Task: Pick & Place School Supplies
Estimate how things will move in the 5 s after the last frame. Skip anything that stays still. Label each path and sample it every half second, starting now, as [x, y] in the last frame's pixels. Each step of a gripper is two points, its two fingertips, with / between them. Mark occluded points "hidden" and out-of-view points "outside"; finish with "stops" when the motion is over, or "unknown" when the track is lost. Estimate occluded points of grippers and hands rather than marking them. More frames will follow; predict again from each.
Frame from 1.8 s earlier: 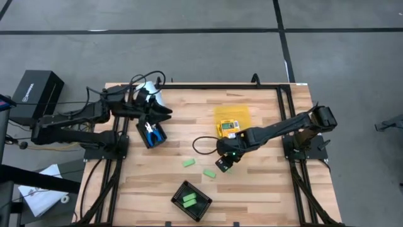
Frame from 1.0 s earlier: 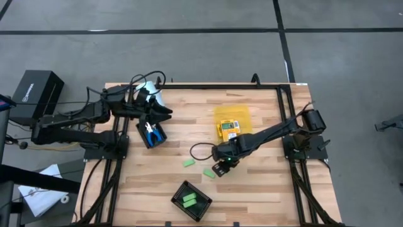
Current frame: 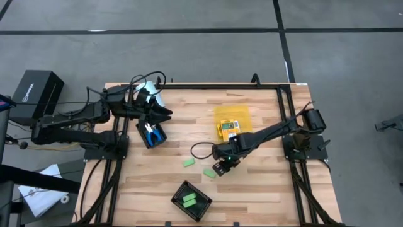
small yellow printed box: [229, 131] [229, 131] hidden hidden [236, 143] stops
robot's left gripper: [172, 112]/[171, 117] [172, 112]/[171, 117] [172, 112]/[171, 117] [172, 112]/[171, 117] [172, 112]/[171, 116] [172, 112]/[171, 117] [172, 113]/[172, 118] [172, 111]/[172, 117] [169, 134]/[169, 140] [180, 149]/[182, 154] [190, 157]/[193, 162]
robot's right gripper: [223, 171]/[227, 168] [224, 168]/[228, 165] [222, 169]/[225, 167] [219, 169]/[223, 166] [216, 180]/[220, 177] [206, 180]/[211, 178] [206, 175]/[210, 171] [205, 172]/[208, 168] [184, 142]/[187, 138] [193, 103]/[195, 98] [217, 99]/[218, 92]

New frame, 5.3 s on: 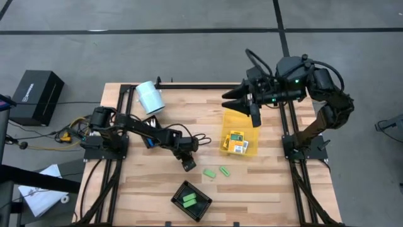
robot's left gripper: [189, 158]/[191, 163] [187, 161]/[190, 166] [184, 164]/[187, 169] [184, 159]/[186, 163] [183, 158]/[185, 164] [184, 155]/[186, 161] [186, 155]/[186, 157] [188, 155]/[188, 156] [190, 148]/[191, 149] [192, 149]/[192, 149] [189, 161]/[190, 165]
robot's right gripper: [222, 104]/[222, 97] [222, 100]/[222, 93] [221, 96]/[222, 89] [221, 92]/[222, 84] [221, 91]/[222, 83] [221, 90]/[221, 82] [221, 90]/[221, 82] [221, 87]/[221, 80] [220, 83]/[220, 76] [220, 81]/[221, 74] [220, 79]/[220, 72]

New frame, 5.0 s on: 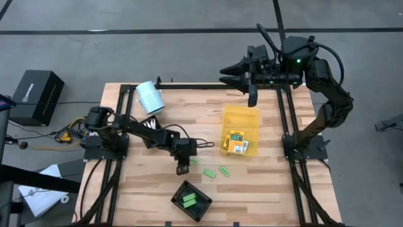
robot's left gripper: [189, 161]/[190, 165] [191, 155]/[191, 163] [191, 154]/[191, 162] [192, 157]/[191, 164] [192, 162]/[191, 168] [192, 162]/[192, 168] [193, 159]/[193, 166] [192, 162]/[192, 169] [193, 164]/[193, 170] [195, 167]/[195, 168] [195, 162]/[195, 162]

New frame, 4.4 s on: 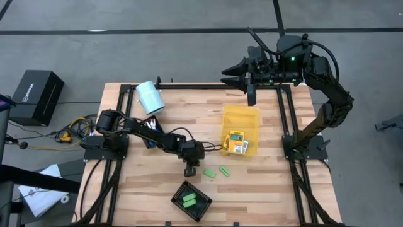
robot's left gripper: [194, 167]/[194, 168] [196, 165]/[196, 165] [195, 150]/[195, 154] [190, 160]/[195, 164] [184, 166]/[190, 171] [185, 168]/[192, 172] [185, 171]/[191, 175] [187, 172]/[188, 173] [192, 162]/[192, 163] [197, 149]/[197, 149] [198, 145]/[199, 145]
robot's right gripper: [221, 80]/[222, 73] [221, 78]/[222, 72] [222, 76]/[223, 69] [221, 76]/[221, 70] [221, 81]/[221, 74] [221, 87]/[220, 80] [221, 90]/[220, 83] [222, 92]/[220, 85] [222, 90]/[220, 83] [221, 86]/[220, 79] [222, 92]/[222, 86]

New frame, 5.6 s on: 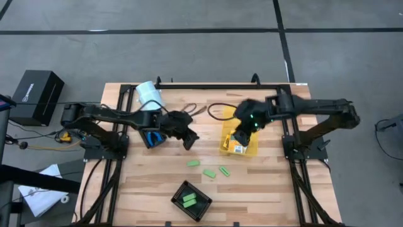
green eraser: [224, 171] [224, 171] [225, 171] [225, 171] [225, 171] [226, 170] [226, 168] [219, 164] [218, 164] stops
robot's left gripper: [197, 134]/[199, 137] [189, 114]/[192, 118] [189, 121]/[191, 125] [188, 123]/[190, 126] [188, 121]/[190, 125] [188, 121]/[190, 125] [188, 121]/[190, 125] [188, 121]/[190, 125] [189, 121]/[190, 125] [188, 121]/[189, 126] [184, 128]/[186, 132]
robot's right gripper: [233, 134]/[235, 130] [228, 160]/[231, 157] [219, 171]/[224, 166] [221, 171]/[225, 166] [223, 170]/[228, 165] [225, 167]/[228, 164] [226, 165]/[227, 165] [217, 162]/[218, 162] [213, 161]/[214, 160] [212, 166]/[217, 162] [214, 167]/[217, 164]

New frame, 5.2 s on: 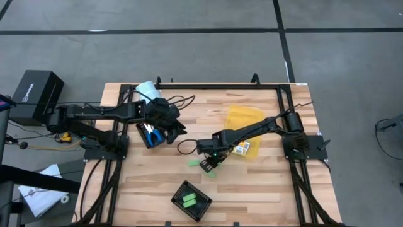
translucent yellow bin: [244, 131] [244, 131] [244, 131] [243, 130] [239, 127] [235, 125] stops
small yellow printed box: [238, 143] [238, 143] [238, 143] [239, 142] [235, 140] [230, 138] stops
green eraser: [209, 173] [209, 173] [209, 173] [209, 173] [209, 173] [209, 173] [209, 173] hidden hidden hidden [201, 166]
robot's left gripper: [186, 128]/[187, 132] [186, 123]/[187, 127] [187, 121]/[188, 124] [187, 120]/[188, 124] [187, 120]/[188, 124] [187, 120]/[189, 124] [188, 119]/[189, 123] [188, 121]/[189, 125] [188, 122]/[188, 126] stops
robot's right gripper: [212, 164]/[216, 161] [212, 164]/[216, 161] [210, 160]/[214, 156] [212, 162]/[216, 159] [211, 164]/[215, 161] [208, 165]/[212, 162] [217, 175]/[223, 173] [208, 182]/[214, 181] [210, 178]/[216, 178] [211, 174]/[216, 174] [206, 165]/[211, 165]

